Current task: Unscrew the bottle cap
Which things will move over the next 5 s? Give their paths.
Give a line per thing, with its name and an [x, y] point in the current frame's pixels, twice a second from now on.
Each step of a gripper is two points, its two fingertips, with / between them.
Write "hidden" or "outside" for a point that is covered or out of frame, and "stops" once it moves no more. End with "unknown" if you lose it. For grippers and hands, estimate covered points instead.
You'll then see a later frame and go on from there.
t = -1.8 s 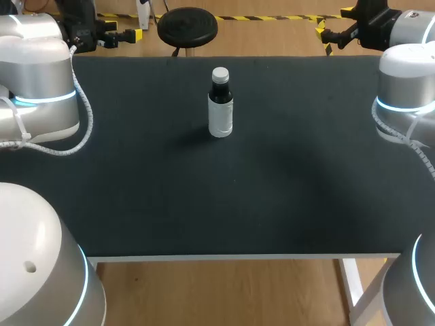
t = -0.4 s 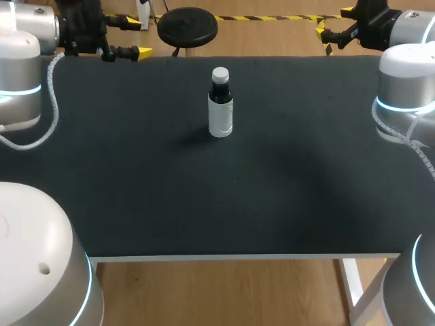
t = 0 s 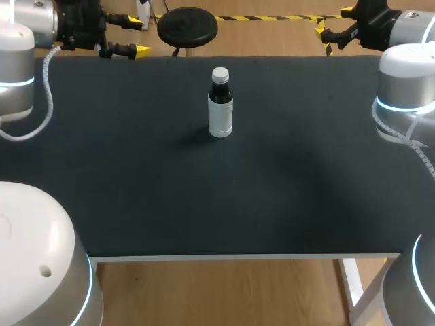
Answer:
robot's left gripper: [143, 26]/[150, 48] [152, 32]/[155, 57] [162, 43]/[162, 66] [178, 59]/[176, 82] [189, 65]/[186, 87] [198, 67]/[194, 88] [207, 71]/[204, 92] [214, 75]/[213, 96] [220, 76]/[218, 96] [225, 76]/[222, 96] [227, 78]/[224, 98]

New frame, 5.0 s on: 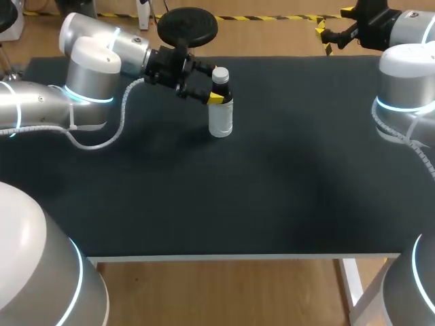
robot's right gripper: [315, 30]/[338, 13] [315, 30]/[338, 13] [315, 30]/[338, 13] [315, 30]/[338, 13] [315, 30]/[338, 13] [290, 41]/[304, 23] [270, 54]/[274, 34] [258, 61]/[256, 42] [243, 68]/[240, 50] [236, 69]/[235, 49] [228, 78]/[225, 58]

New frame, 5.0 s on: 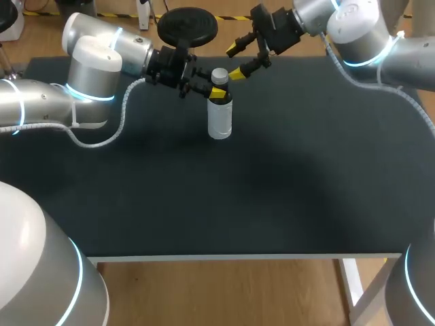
robot's right gripper: [228, 78]/[225, 58] [227, 78]/[223, 58] [223, 81]/[219, 60] [221, 82]/[215, 61] [219, 84]/[214, 64] [220, 80]/[217, 72] [225, 81]/[219, 73] [227, 84]/[218, 74] [226, 83]/[214, 64] [226, 88]/[216, 69] [222, 85]/[215, 70]

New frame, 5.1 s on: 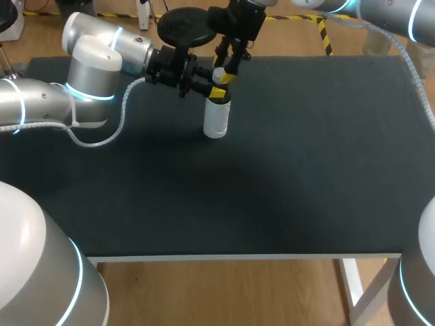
robot's right gripper: [222, 84]/[216, 71] [222, 82]/[217, 74] [225, 84]/[217, 76] [227, 85]/[217, 77] [229, 85]/[216, 65] [224, 86]/[215, 67] [223, 85]/[217, 72] [223, 82]/[217, 73] [228, 84]/[218, 76] [227, 85]/[215, 78] [231, 85]/[218, 78]

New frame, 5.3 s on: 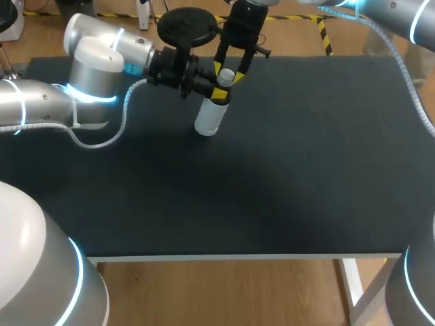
white bottle cap: [226, 77] [224, 76] [223, 75] [223, 75] [223, 75] [223, 75] [223, 70] [237, 61] [268, 61] [282, 72] [282, 80]
robot's right gripper: [233, 84]/[219, 78] [234, 80]/[212, 61] [228, 82]/[218, 61] [220, 84]/[224, 66] [220, 87]/[223, 70] [221, 84]/[222, 75] [221, 81]/[217, 72] [234, 65]/[231, 55] [268, 68]/[268, 58] [280, 80]/[283, 72] [279, 86]/[283, 80]

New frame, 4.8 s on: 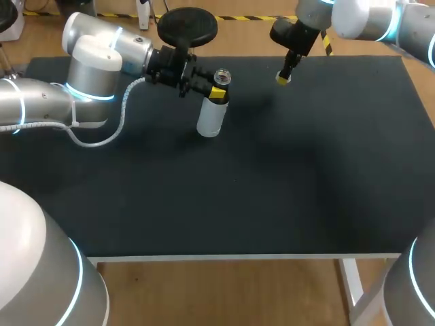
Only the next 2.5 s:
white bottle cap: [283, 77] [280, 84] [280, 90] [279, 94] stops
robot's right gripper: [280, 84]/[284, 78] [277, 90]/[281, 84] [276, 92]/[282, 84] stops

